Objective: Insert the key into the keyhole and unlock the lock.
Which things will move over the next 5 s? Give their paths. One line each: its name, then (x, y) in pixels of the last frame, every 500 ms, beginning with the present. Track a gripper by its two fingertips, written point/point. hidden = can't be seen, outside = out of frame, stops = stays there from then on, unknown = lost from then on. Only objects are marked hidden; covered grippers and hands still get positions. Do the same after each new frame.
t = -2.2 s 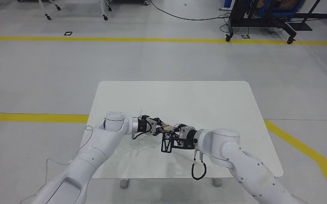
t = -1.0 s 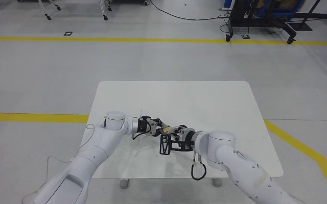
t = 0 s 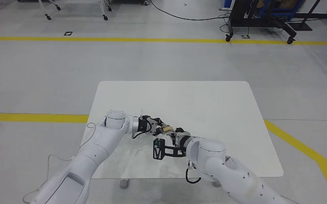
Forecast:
robot's right gripper: (171, 134)/(171, 134) (171, 134)/(171, 133) (172, 132)/(172, 132) (170, 133)/(170, 133) (171, 132)/(171, 132) (170, 133)/(170, 132) (172, 133)/(172, 132) (171, 138)/(173, 124) (166, 138)/(167, 133) (167, 140)/(167, 140) (169, 132)/(170, 131)

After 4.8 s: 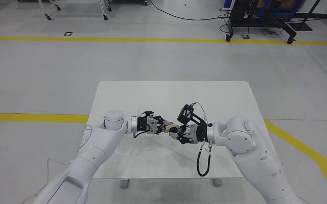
brass padlock: (169, 125) (168, 122) (167, 118) (165, 115) (164, 113) stops
small metal key: (172, 130) (172, 126) (170, 122) (169, 119) (167, 117) (166, 115) (167, 116) stops
robot's left gripper: (173, 125)/(173, 125) (173, 123)/(173, 123) (171, 115)/(171, 115) (167, 108)/(167, 108) stops
robot's right gripper: (169, 134)/(169, 134) (168, 130)/(169, 129) (169, 139)/(181, 115) (164, 129)/(182, 104) (165, 119)/(171, 111) (162, 123)/(168, 113) (164, 120)/(167, 115) (165, 116)/(165, 115) (165, 117)/(165, 117) (166, 116)/(167, 114) (161, 127)/(178, 108)

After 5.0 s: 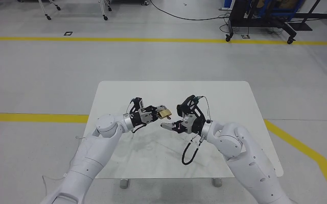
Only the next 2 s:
brass padlock: (164, 112) (167, 116) (174, 125) (178, 128) (182, 127)
small metal key: (168, 117) (171, 121) (178, 132) (180, 135) (183, 134)
robot's left gripper: (166, 108)/(166, 108) (169, 113)/(169, 113) (173, 121)/(173, 121) (174, 126)/(177, 123) (174, 121)/(178, 116)
robot's right gripper: (161, 127)/(178, 108) (165, 125)/(179, 108) (205, 106)/(209, 97) (204, 105)/(209, 96) (203, 112)/(204, 99)

